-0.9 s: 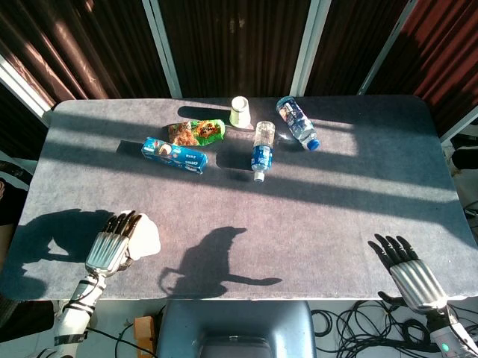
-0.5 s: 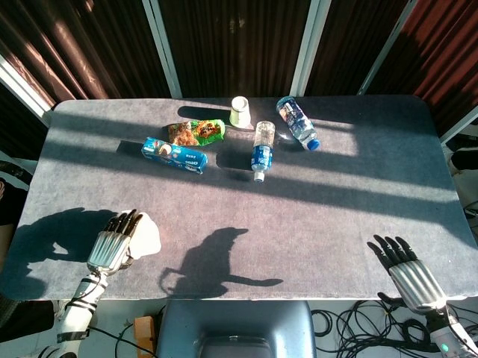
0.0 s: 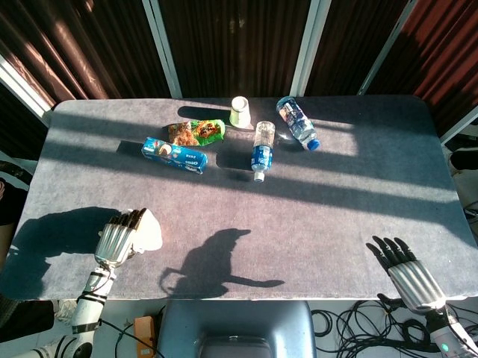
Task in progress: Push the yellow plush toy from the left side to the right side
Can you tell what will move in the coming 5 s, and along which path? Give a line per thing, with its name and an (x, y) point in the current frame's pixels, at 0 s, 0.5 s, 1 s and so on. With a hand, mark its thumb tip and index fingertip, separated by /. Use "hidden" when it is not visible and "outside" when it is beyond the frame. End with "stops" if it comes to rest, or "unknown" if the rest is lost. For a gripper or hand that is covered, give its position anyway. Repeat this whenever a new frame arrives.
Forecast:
yellow plush toy: (134, 233) (178, 229) (223, 235) (223, 235) (217, 232) (209, 231) (207, 232) (207, 233) (207, 233) (207, 232) (211, 223)
left robot hand: (137, 249)/(146, 209) (177, 246)/(191, 210) (225, 251)/(239, 219) (226, 252)/(240, 214) (220, 251)/(237, 214) (214, 247)/(229, 211) (179, 244)/(191, 205) (118, 265)/(125, 222) (99, 271)/(100, 226) (94, 270)/(93, 225) (92, 270)/(91, 225)
right robot hand: (378, 295)/(366, 244) (377, 295)/(365, 245) (379, 295)/(366, 245) (379, 295)/(366, 245) (377, 295)/(365, 245) (377, 295)/(364, 245) (373, 296)/(360, 246) (343, 289)/(329, 240) (272, 270)/(254, 224) (238, 254)/(220, 211) (235, 239)/(223, 205)

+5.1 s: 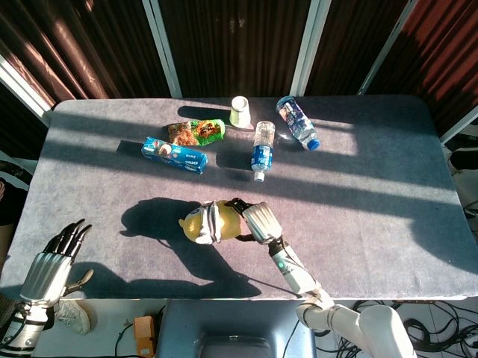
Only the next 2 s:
yellow plush toy: (212, 222) (235, 217) (305, 222) (314, 220) (323, 229)
left robot hand: (92, 270)/(91, 225) (94, 272)/(96, 227) (99, 274)/(102, 230) (100, 276)/(105, 232) (100, 278)/(105, 234)
right robot hand: (236, 236)/(225, 204) (263, 233)/(251, 199) (331, 241)/(320, 204) (338, 237)/(332, 203) (348, 261)/(346, 217)

